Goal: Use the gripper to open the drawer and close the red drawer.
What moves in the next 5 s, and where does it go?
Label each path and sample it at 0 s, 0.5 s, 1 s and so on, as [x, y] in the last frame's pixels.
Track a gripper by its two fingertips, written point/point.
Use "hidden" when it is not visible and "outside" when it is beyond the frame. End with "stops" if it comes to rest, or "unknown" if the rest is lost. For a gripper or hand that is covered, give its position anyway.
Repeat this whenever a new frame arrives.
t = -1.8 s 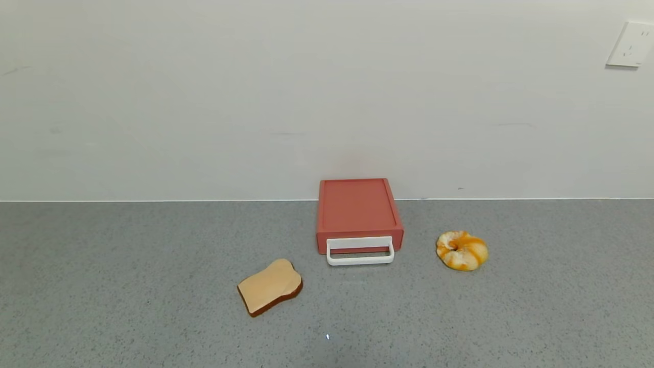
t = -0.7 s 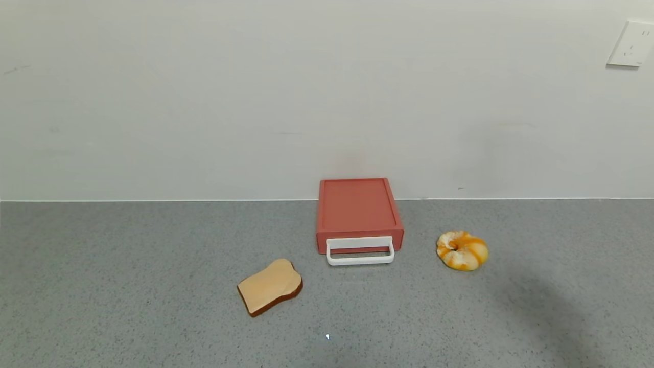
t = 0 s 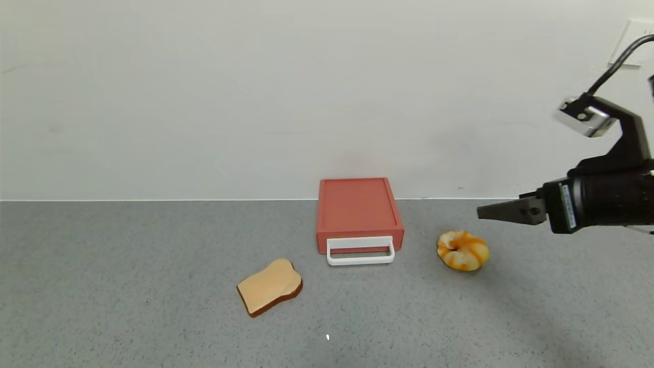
robot's right gripper: [481, 212]/[523, 201] [423, 235]/[464, 219] [394, 241]/[430, 227] [408, 237]/[411, 236] [403, 232]/[406, 231] [378, 237]/[380, 236] [352, 243]/[355, 242] [354, 249]/[356, 248] [374, 254]/[376, 253] [382, 250]/[384, 249] [385, 247]/[387, 246]

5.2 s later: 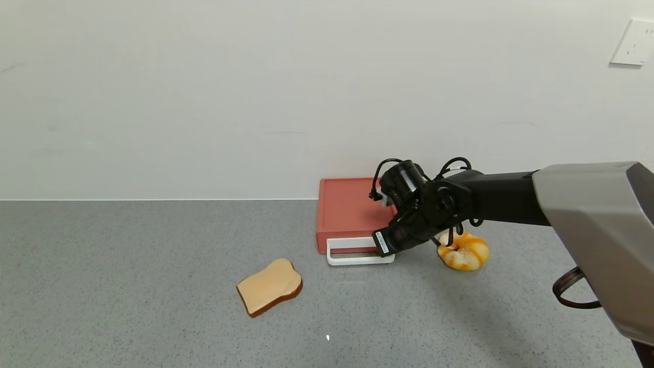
red drawer with white handle: [360, 223] [360, 223] [361, 228] [362, 241] [364, 249] [364, 254] [363, 254] [362, 258] [364, 267] [366, 276] [366, 277]
robot's right gripper: [385, 248]/[387, 247] [384, 252]/[387, 251] [388, 262]/[391, 261] [393, 277]/[395, 276] [402, 291]/[404, 290] [404, 297]/[406, 296] [396, 290]/[398, 289] [394, 298]/[396, 297] [400, 313]/[402, 311] [405, 324]/[407, 322] [404, 321]/[407, 320]

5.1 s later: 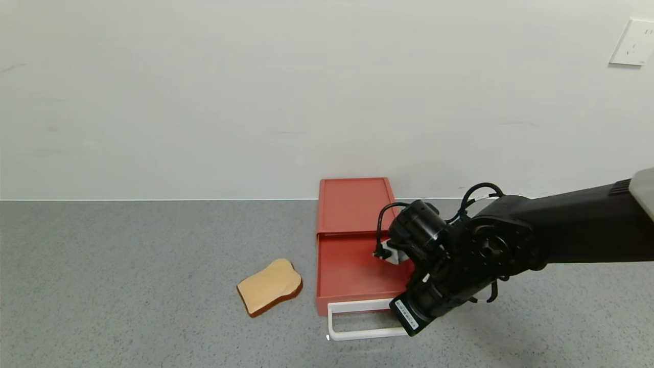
robot's right gripper: [405, 320]/[407, 318] [415, 306]/[418, 304] [441, 304]/[443, 302] [450, 309]/[452, 306] [421, 295]/[424, 293] [375, 304]/[378, 302] [349, 310]/[352, 307] [337, 317]/[339, 315] [329, 323]/[332, 321] [327, 317]/[330, 315] [325, 309]/[327, 307]

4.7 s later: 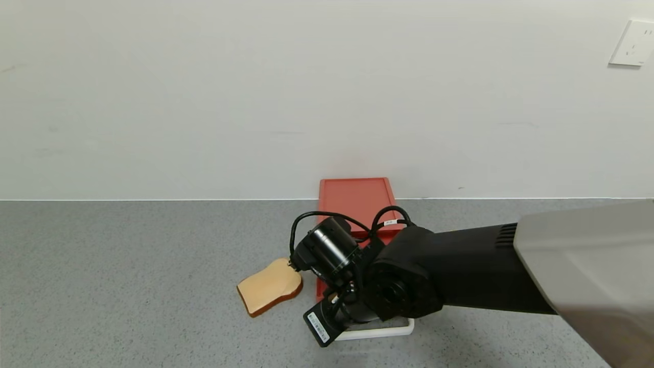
red drawer with white handle: [366, 277] [364, 276] [362, 275] [361, 273] [361, 272] [361, 273] [361, 273] [361, 273] [361, 273] [364, 270] [364, 264]
robot's right gripper: [327, 316]/[329, 314] [324, 307]/[327, 305] [325, 298]/[327, 297] [329, 288]/[331, 286] [336, 288]/[339, 287] [351, 303]/[353, 301] [365, 306]/[367, 304] [380, 312]/[382, 310] [393, 305]/[396, 304] [387, 294]/[390, 293] [388, 285]/[390, 284]

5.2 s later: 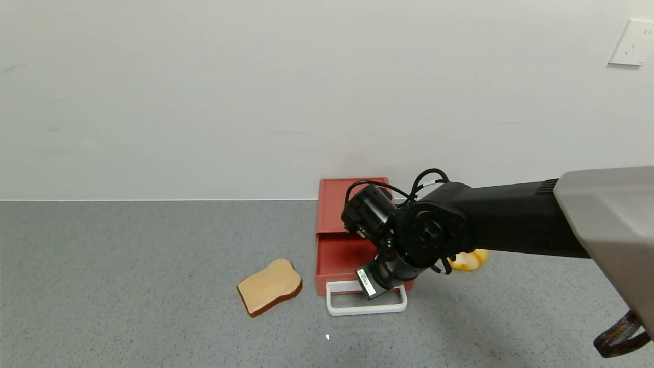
red drawer with white handle: [363, 261] [362, 250] [361, 240] [361, 233] [360, 227] stops
robot's right gripper: [383, 280]/[385, 279] [375, 269]/[378, 268] [371, 258]/[374, 257] [365, 249]/[368, 248] [363, 242]/[365, 241] [361, 237]/[364, 237] [363, 237]/[366, 236] [381, 235]/[384, 234] [415, 237]/[419, 234] [420, 257]/[446, 238] [475, 285]/[510, 253]

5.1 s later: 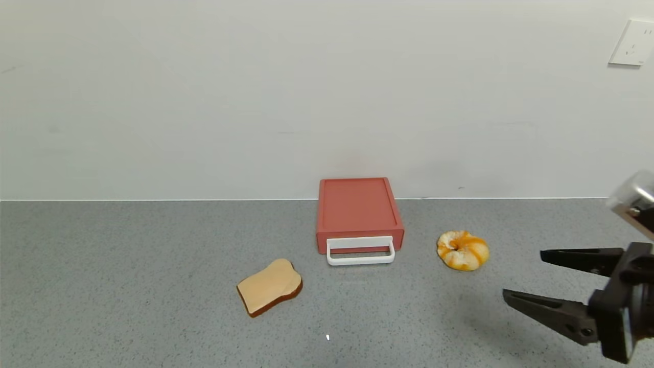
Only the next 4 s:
robot's right gripper: [499, 293]/[536, 257] [613, 309]/outside outside outside outside outside outside outside outside

